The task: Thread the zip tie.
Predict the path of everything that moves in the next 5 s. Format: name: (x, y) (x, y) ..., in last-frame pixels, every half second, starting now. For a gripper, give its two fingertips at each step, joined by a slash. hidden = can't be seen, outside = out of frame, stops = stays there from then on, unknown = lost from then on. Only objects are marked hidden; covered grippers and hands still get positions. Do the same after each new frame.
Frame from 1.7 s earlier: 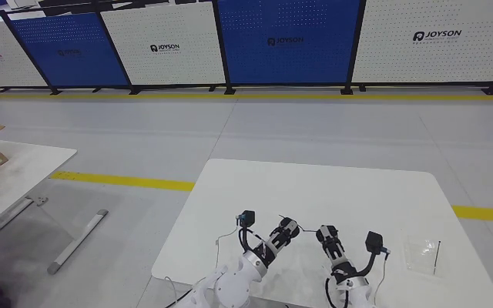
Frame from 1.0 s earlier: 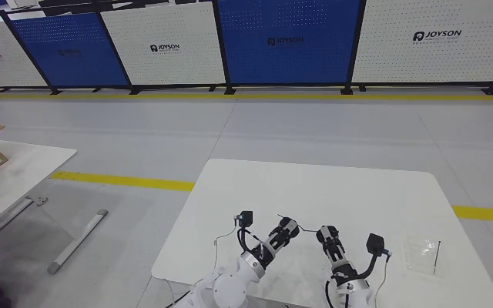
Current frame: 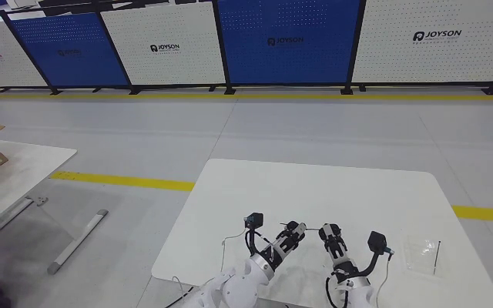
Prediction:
robot's left gripper: (302, 223)/(307, 222) (305, 222)/(305, 222) (306, 224)/(306, 224) (301, 222)/(301, 222) (300, 221)/(300, 221) (304, 224)/(305, 224) (304, 225)/(304, 225) (288, 225)/(305, 219) (293, 220)/(301, 217) (301, 221)/(301, 221) (299, 220)/(300, 220)

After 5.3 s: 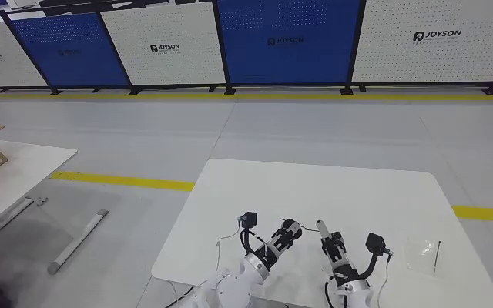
black zip tie: (293, 223) (293, 220) (292, 218) (290, 215) (289, 213) (288, 210) (293, 214) (298, 218) (300, 220) (301, 223) (303, 224)
black zip tie: (315, 230) (316, 226) (317, 222) (317, 218) (315, 214) (314, 210) (320, 215) (325, 221) (327, 224) (327, 227) (330, 230)
robot's left gripper: (300, 220)/(300, 220) (296, 214)/(296, 214) (294, 212)/(294, 211) (293, 209)/(293, 209) (291, 206)/(291, 206) (292, 205)/(292, 205) (296, 208)/(296, 208) (302, 213)/(302, 213) (306, 218)/(306, 218) (306, 219)/(306, 219) (309, 221)/(309, 221)
robot's right gripper: (318, 221)/(329, 233) (321, 223)/(334, 238) (318, 229)/(346, 240) (314, 230)/(347, 237) (304, 233)/(340, 233) (301, 231)/(339, 230) (300, 228)/(330, 227) (302, 226)/(317, 224) (304, 225)/(316, 224) stops

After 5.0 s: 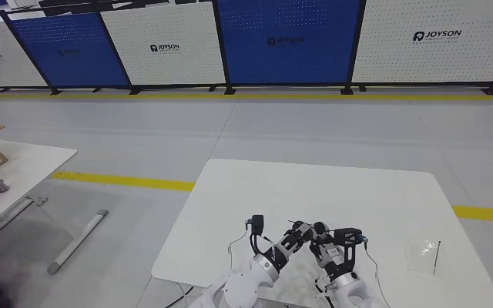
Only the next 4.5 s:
robot's right gripper: (307, 223)/(315, 223) (311, 223)/(311, 223) (310, 224)/(310, 224) (307, 225)/(318, 225) (307, 226)/(325, 225) (306, 225)/(324, 223) (307, 224)/(320, 223) (314, 223)/(314, 223) (313, 224)/(313, 224) (306, 225)/(320, 223)

